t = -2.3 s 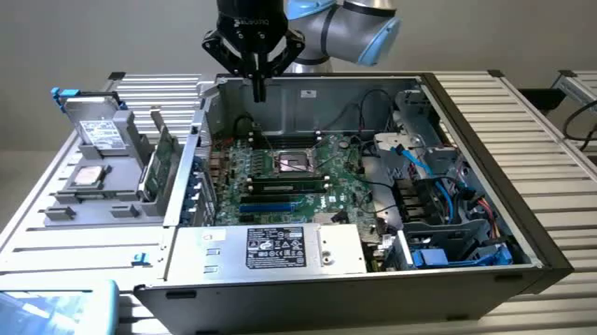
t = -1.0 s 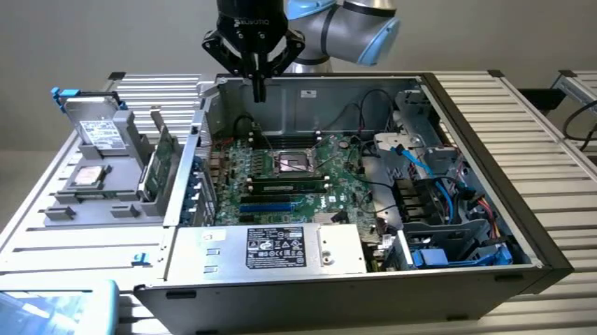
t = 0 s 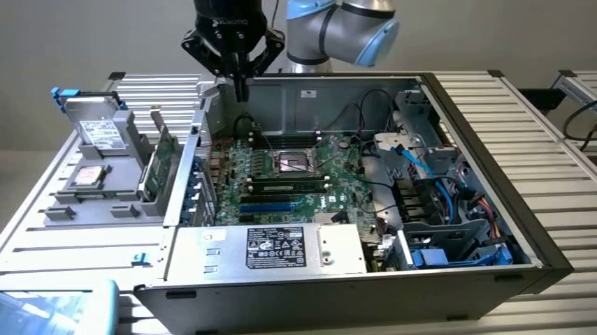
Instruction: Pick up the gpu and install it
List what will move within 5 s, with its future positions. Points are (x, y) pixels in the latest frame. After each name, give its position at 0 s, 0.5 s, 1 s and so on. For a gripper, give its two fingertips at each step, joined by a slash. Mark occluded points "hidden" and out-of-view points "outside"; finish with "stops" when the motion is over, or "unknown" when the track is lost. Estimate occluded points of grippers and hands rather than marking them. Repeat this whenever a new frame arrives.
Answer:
gripper: (241, 96)/(240, 96) (227, 94)/(226, 94) (212, 94)/(211, 94) (196, 93)/(195, 93) (181, 93)/(180, 93) (166, 92)/(164, 92) (151, 92)/(149, 92) (137, 93)/(135, 93) (132, 93)/(131, 93) (130, 96)/(129, 96) (129, 100)/(128, 100)

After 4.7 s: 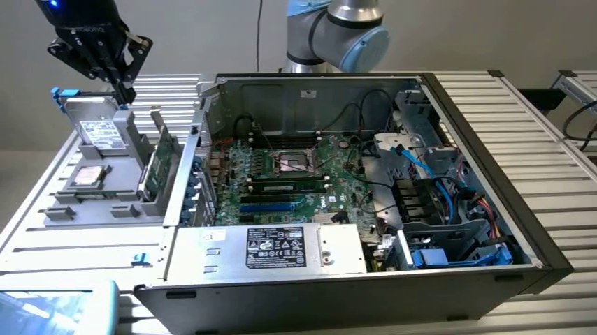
gripper: (129, 98)/(128, 98) (129, 100)/(128, 100) (129, 100)/(128, 100) (129, 100)/(128, 100) (133, 100)/(124, 100) (138, 101)/(118, 100) (137, 105)/(115, 105) (136, 110)/(114, 110) (136, 115)/(114, 116) (137, 119)/(116, 120) (139, 124)/(117, 125)

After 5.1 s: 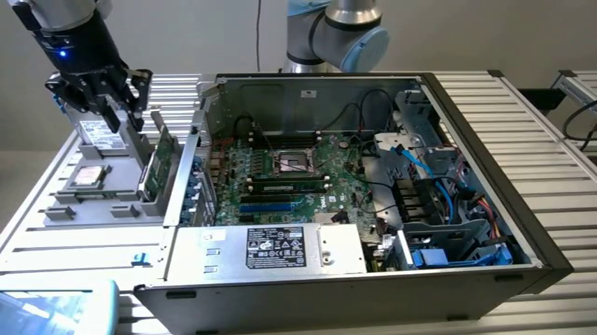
gripper: (139, 126)/(117, 127) (140, 132)/(118, 133) (142, 137)/(121, 138) (144, 141)/(123, 142) (146, 144)/(125, 145) (146, 146)/(126, 147) (148, 152)/(128, 153) (153, 156)/(133, 156) (155, 159)/(136, 159) stops

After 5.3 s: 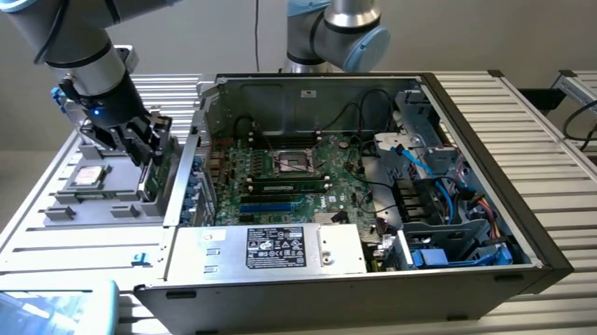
gripper: (159, 160)/(140, 161) (161, 162)/(142, 162) (162, 164)/(144, 165) (163, 165)/(145, 165) (164, 166)/(146, 166) (164, 167)/(146, 167) (165, 168)/(147, 168) (165, 168)/(147, 169) (162, 169)/(151, 169) (161, 169)/(151, 169) (159, 164)/(149, 165)

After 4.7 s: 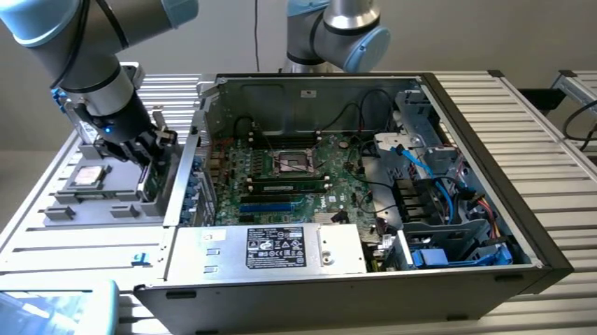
green graphics card: (157, 165) (152, 157) (148, 149) (143, 141) (139, 131) (136, 120) (137, 112) (138, 103) (141, 92) (146, 83) (154, 77)
gripper: (161, 169)/(151, 169) (158, 161)/(147, 161) (154, 152)/(143, 152) (150, 143)/(139, 143) (146, 133)/(134, 133) (142, 122)/(130, 123) (142, 112)/(129, 112) (146, 101)/(133, 101) (148, 89)/(135, 89) (152, 78)/(138, 78) (161, 69)/(147, 69)

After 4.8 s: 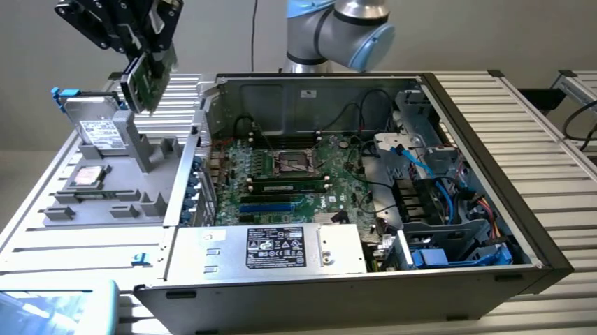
green graphics card: (149, 78) (161, 75) (174, 72) (190, 72) (206, 72) (223, 71) (241, 71) (258, 71) (275, 71) (293, 72) (304, 73)
gripper: (157, 72)/(143, 72) (169, 67)/(154, 67) (182, 67)/(167, 67) (197, 67)/(183, 66) (214, 67)/(199, 66) (231, 66)/(217, 66) (248, 66)/(233, 65) (265, 66)/(251, 65) (282, 66)/(268, 65) (299, 66)/(284, 65) (315, 67)/(301, 67)

